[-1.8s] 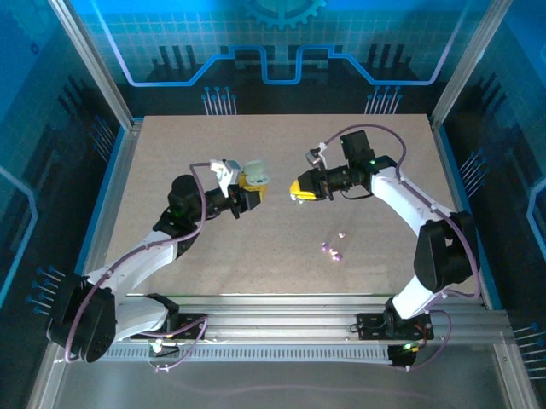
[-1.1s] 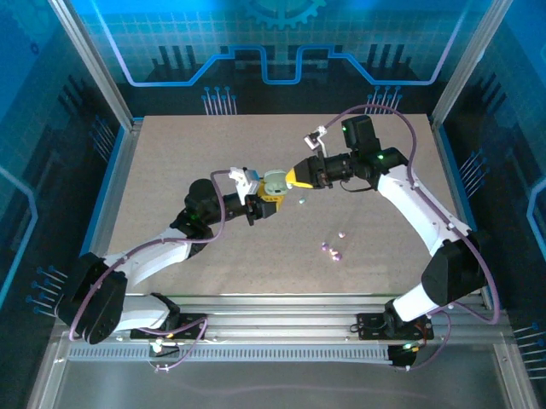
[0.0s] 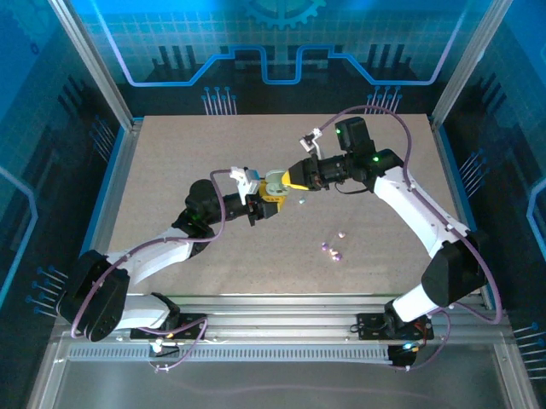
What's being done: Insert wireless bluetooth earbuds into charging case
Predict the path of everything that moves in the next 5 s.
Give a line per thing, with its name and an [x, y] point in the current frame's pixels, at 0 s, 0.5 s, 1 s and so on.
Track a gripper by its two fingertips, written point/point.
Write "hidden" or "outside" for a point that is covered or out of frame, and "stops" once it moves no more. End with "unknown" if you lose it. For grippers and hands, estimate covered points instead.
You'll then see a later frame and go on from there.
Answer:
mint green charging case: [277, 185] [277, 185] [278, 185] [274, 181] [263, 180] stops
mint green earbud: [283, 187] [282, 187] [283, 187] [280, 184] [270, 182] stops
mint green earbud: [302, 201] [302, 201] [302, 201] [302, 201] [302, 201] [302, 201] [303, 202] [310, 210] [311, 211] stops
robot's left gripper: [282, 185]/[287, 195] [282, 185]/[287, 195] [283, 185]/[287, 195] [278, 181]/[284, 191] [268, 179]/[274, 190] stops
robot's right gripper: [282, 179]/[285, 180] [282, 179]/[285, 180] [283, 178]/[288, 180] [312, 159]/[319, 161] [308, 191]/[317, 195] [299, 189]/[308, 190] [301, 196]/[308, 195] [308, 204]/[316, 203] [311, 202]/[319, 201] [316, 208]/[324, 207] [317, 208]/[326, 207]

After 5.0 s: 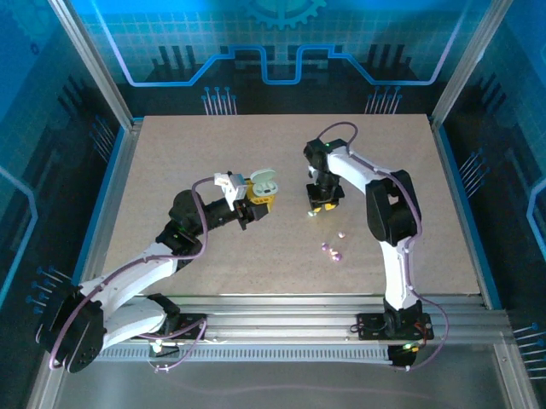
mint green charging case: [264, 183] [262, 182] [263, 183] [263, 184] [266, 184] [270, 182] [275, 181] [279, 182] [282, 183] stops
mint green earbud: [271, 186] [269, 185] [269, 186] [270, 186] [272, 186] [277, 184] [282, 183] [286, 183] [288, 185] [290, 186] hidden
mint green earbud: [312, 214] [312, 214] [313, 214] [314, 215] [313, 209] [307, 195] [301, 181] [295, 180] [289, 182] [284, 184] [282, 185]
robot's left gripper: [268, 183]/[274, 193] [266, 183]/[273, 193] [266, 183]/[272, 194] [267, 184]/[273, 194] [268, 184]/[274, 194] [272, 184]/[279, 193] [279, 180]/[285, 190] [282, 178]/[288, 189] [285, 179]/[291, 190] [290, 179]/[296, 190] [291, 179]/[297, 189]
robot's right gripper: [317, 208]/[326, 207] [300, 204]/[310, 200] [304, 212]/[312, 209] [308, 213]/[314, 210] [307, 211]/[312, 210] [309, 171]/[311, 173] [301, 168]/[302, 170] [296, 170]/[298, 172] [290, 172]/[292, 174] [283, 175]/[285, 176] [282, 176]/[284, 178]

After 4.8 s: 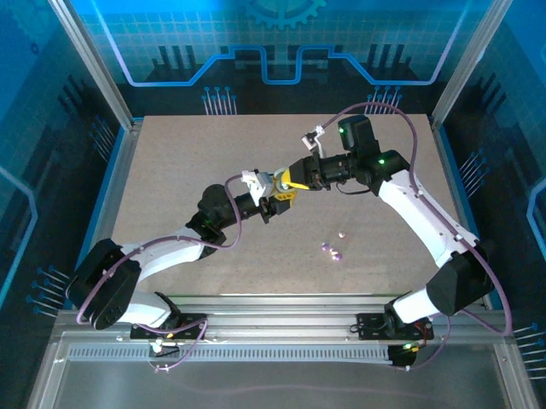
robot's right gripper: [283, 176]/[285, 178] [281, 176]/[283, 177] [280, 177]/[284, 178] [278, 177]/[283, 178] [279, 176]/[286, 177] [283, 176]/[291, 177] [302, 162]/[312, 163] [292, 157]/[305, 161] [289, 171]/[299, 175] [291, 181]/[296, 186] [293, 183]/[295, 186]

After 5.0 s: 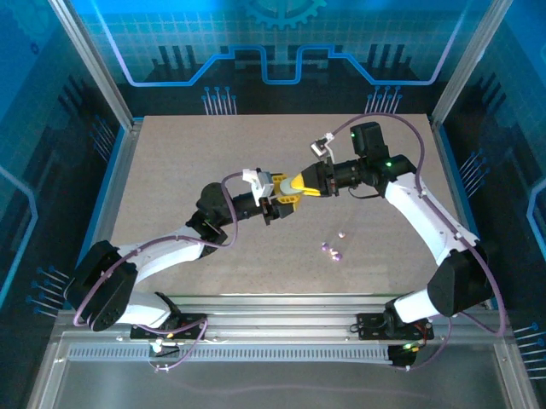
mint green charging case: [291, 186] [291, 181] [291, 190] [285, 192] stops
robot's left gripper: [296, 180]/[302, 194] [291, 176]/[302, 197] [259, 168]/[281, 188] [226, 163]/[255, 168] [213, 174]/[243, 175] [218, 171]/[247, 173] [224, 168]/[252, 171] [229, 167]/[256, 171] stops
robot's right gripper: [293, 183]/[295, 186] [295, 177]/[297, 180] [304, 177]/[307, 181] [282, 187]/[287, 190] [280, 185]/[286, 189] [288, 184]/[301, 190] [362, 159]/[377, 167] [378, 173]/[394, 183] [377, 176]/[393, 187] [378, 178]/[391, 186] [376, 177]/[388, 183]

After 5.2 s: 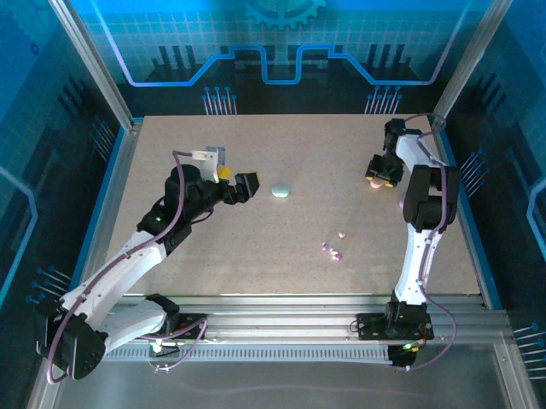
pink charging case: [377, 181] [376, 181] [368, 184] [343, 197] [314, 213] [310, 216] [312, 215] [314, 215] [315, 213] [307, 184] [301, 184]
robot's left gripper: [230, 167]/[256, 172] [230, 167]/[257, 172] [230, 167]/[257, 172] [230, 167]/[257, 173] [230, 169]/[257, 174] [230, 169]/[257, 174] [232, 170]/[258, 175] [233, 169]/[259, 174] [234, 169]/[260, 174] [243, 161]/[264, 164] [280, 172]/[293, 179]
robot's right gripper: [372, 177]/[386, 183] [371, 179]/[385, 185] [369, 179]/[380, 183] [317, 206]/[328, 203] [302, 217]/[313, 211] [303, 218]/[317, 212] [308, 216]/[322, 214] [308, 215]/[322, 213] [309, 213]/[319, 211] [302, 184]/[312, 179] [297, 188]/[304, 178]

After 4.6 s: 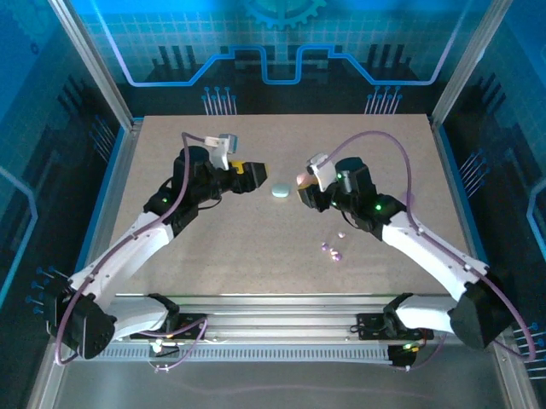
pink charging case: [305, 180] [301, 185] [302, 183] [302, 183] [304, 174] [302, 172] [302, 171] [297, 180] [290, 192] [290, 196] [290, 196]
robot's left gripper: [247, 162]/[267, 165] [282, 172]/[296, 179] [294, 176]/[304, 181] [301, 179]/[305, 181] [302, 171]/[305, 171] [301, 169]/[305, 169] [302, 170]/[305, 169] [294, 171]/[302, 178] [284, 185]/[291, 203] [286, 191]/[290, 204] [286, 192]/[289, 204]
robot's right gripper: [301, 184]/[311, 178] [297, 188]/[304, 178] [297, 185]/[304, 174] [297, 189]/[308, 173] [307, 184]/[320, 167] [302, 177]/[311, 163] [301, 178]/[310, 163] [298, 183]/[303, 171] [293, 199]/[293, 187] [294, 201]/[293, 190] [294, 203]/[294, 189]

